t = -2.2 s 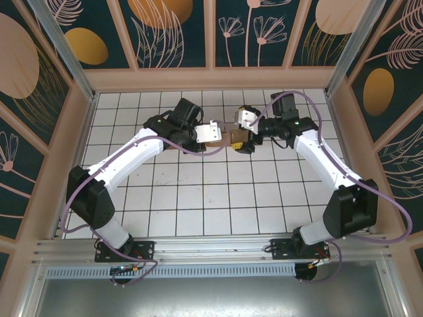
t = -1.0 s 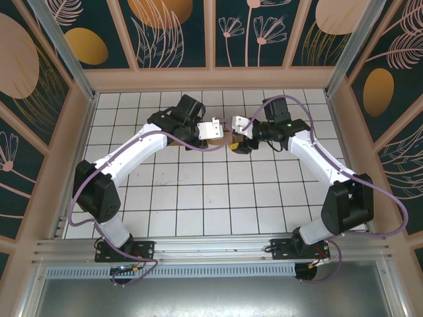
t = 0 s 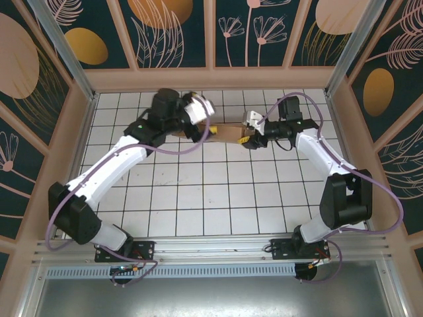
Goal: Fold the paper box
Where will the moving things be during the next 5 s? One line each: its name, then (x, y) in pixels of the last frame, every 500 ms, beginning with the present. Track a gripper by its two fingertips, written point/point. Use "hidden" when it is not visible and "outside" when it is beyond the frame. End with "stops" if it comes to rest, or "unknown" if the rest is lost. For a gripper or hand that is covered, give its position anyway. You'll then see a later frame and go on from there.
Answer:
brown cardboard box: (210, 132) (210, 135) (210, 138) (212, 141) (213, 144) (213, 145) (218, 140) (219, 139) (220, 139) (224, 140) (228, 141)
robot's left gripper: (202, 102)/(214, 126) (143, 99)/(163, 101) (160, 131)/(170, 129) (165, 132)/(173, 130) (171, 134)/(178, 132) (174, 133)/(181, 131) (177, 133)/(184, 131) (176, 134)/(183, 132) (176, 134)/(183, 132) (170, 165)/(181, 161) (160, 151)/(176, 146)
robot's right gripper: (238, 140)/(240, 129) (240, 143)/(242, 132) (240, 145)/(241, 135) (239, 146)/(240, 137) (239, 149)/(241, 137) (247, 141)/(258, 127) (256, 134)/(269, 134) (261, 128)/(275, 128) (267, 127)/(281, 133) (258, 135)/(272, 140) (253, 146)/(268, 149)

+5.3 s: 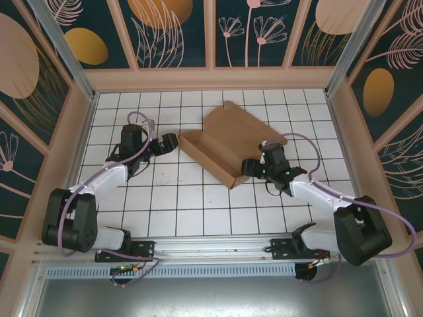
brown cardboard box: (231, 141) (226, 146) (223, 147) (224, 145) (225, 145) (225, 145) (226, 145) (227, 145) (224, 147) (223, 150) (221, 145)
robot's left gripper: (159, 144)/(176, 139) (163, 142)/(176, 138) (173, 174)/(184, 170) (174, 174)/(185, 170) (174, 174)/(185, 170) (175, 174)/(185, 170) (175, 174)/(185, 170) (175, 174)/(186, 170) (174, 171)/(188, 167) (166, 115)/(180, 118) (171, 130)/(178, 133)
robot's right gripper: (245, 165)/(260, 167) (240, 177)/(256, 178) (249, 157)/(265, 158) (256, 137)/(275, 139) (265, 131)/(276, 132) (272, 122)/(272, 122) (268, 118)/(286, 112) (268, 128)/(272, 126) (267, 126)/(267, 126) (261, 125)/(261, 125) (261, 122)/(261, 122)

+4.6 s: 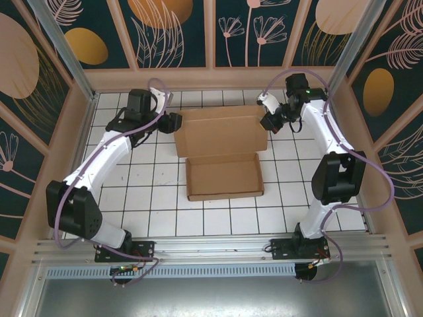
brown cardboard box: (223, 151) (221, 143) (219, 134) (224, 132) (226, 136) (224, 141) (223, 146) (221, 147) (223, 143) (227, 143) (230, 143)
robot's left gripper: (167, 115)/(180, 119) (173, 131)/(177, 132) (179, 118)/(179, 118) (190, 115)/(190, 115) (190, 122)/(190, 122) (188, 128)/(188, 128) (189, 136)/(189, 136) (188, 137)/(188, 137) (173, 150)/(187, 154) (172, 121)/(192, 122) (189, 139)/(199, 137)
robot's right gripper: (261, 125)/(261, 125) (261, 121)/(261, 121) (260, 114)/(260, 114) (264, 118)/(264, 118) (263, 119)/(263, 119) (261, 130)/(261, 130) (248, 138)/(264, 138) (256, 139)/(275, 137) (242, 140)/(260, 141) (246, 152)/(264, 153) (253, 142)/(271, 146)

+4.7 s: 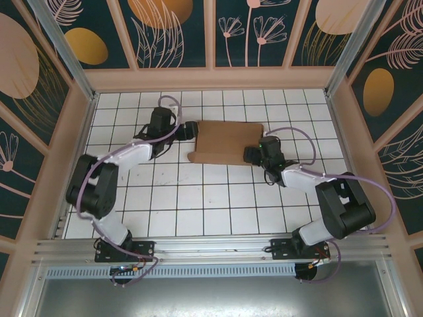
brown cardboard box: (229, 143) (230, 143) (229, 145) (227, 147) (229, 144) (234, 137) (236, 135) (238, 132) (239, 134) (240, 135) (241, 137)
robot's left gripper: (179, 127)/(195, 126) (192, 139)/(199, 139) (195, 138)/(197, 137) (195, 137)/(195, 137) (190, 140)/(195, 138) (176, 130)/(194, 142) (181, 130)/(195, 149) (196, 125)/(204, 142) (202, 130)/(206, 139) (202, 134)/(204, 142) (202, 136)/(205, 144)
robot's right gripper: (249, 151)/(268, 153) (257, 137)/(272, 143) (257, 143)/(268, 153) (253, 142)/(262, 154) (254, 140)/(257, 147) (262, 134)/(265, 141) (272, 127)/(273, 135) (270, 132)/(270, 139) (270, 131)/(270, 139) (270, 129)/(270, 140) (274, 127)/(276, 139)

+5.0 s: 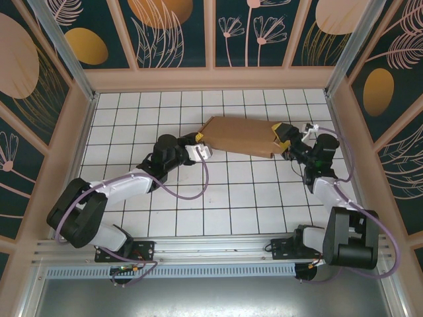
brown cardboard box: (241, 137) (238, 137) (229, 134) (224, 141) (223, 150) (221, 159) (221, 163) (221, 162) (222, 157) stops
robot's left gripper: (202, 136)/(205, 144) (201, 142)/(203, 150) (194, 140)/(197, 147) (187, 145)/(190, 152) (184, 154)/(187, 161) (186, 159)/(189, 165) (188, 159)/(190, 166) (188, 159)/(190, 165) (188, 158)/(191, 164) (191, 155)/(193, 161) (193, 154)/(195, 159)
robot's right gripper: (274, 127)/(276, 139) (283, 131)/(287, 145) (293, 132)/(300, 144) (271, 125)/(290, 120) (261, 136)/(275, 126) (263, 142)/(272, 132) (262, 145)/(265, 141) (262, 142)/(262, 142) (259, 136)/(259, 136) (260, 131)/(260, 131) (254, 135)/(261, 133)

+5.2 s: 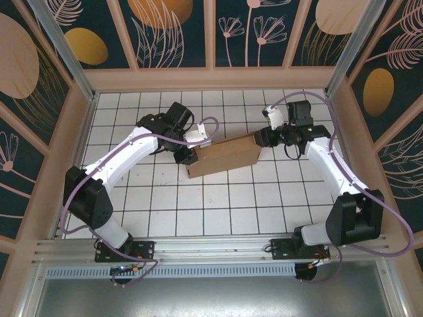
robot's left gripper: (193, 153)/(195, 159) (194, 153)/(196, 159) (194, 151)/(198, 162) (195, 155)/(199, 164) (195, 155)/(199, 165) (193, 141)/(203, 161) (179, 146)/(194, 163) (184, 150)/(197, 164) (189, 157)/(198, 169) (192, 159)/(198, 169) (193, 157)/(199, 168)

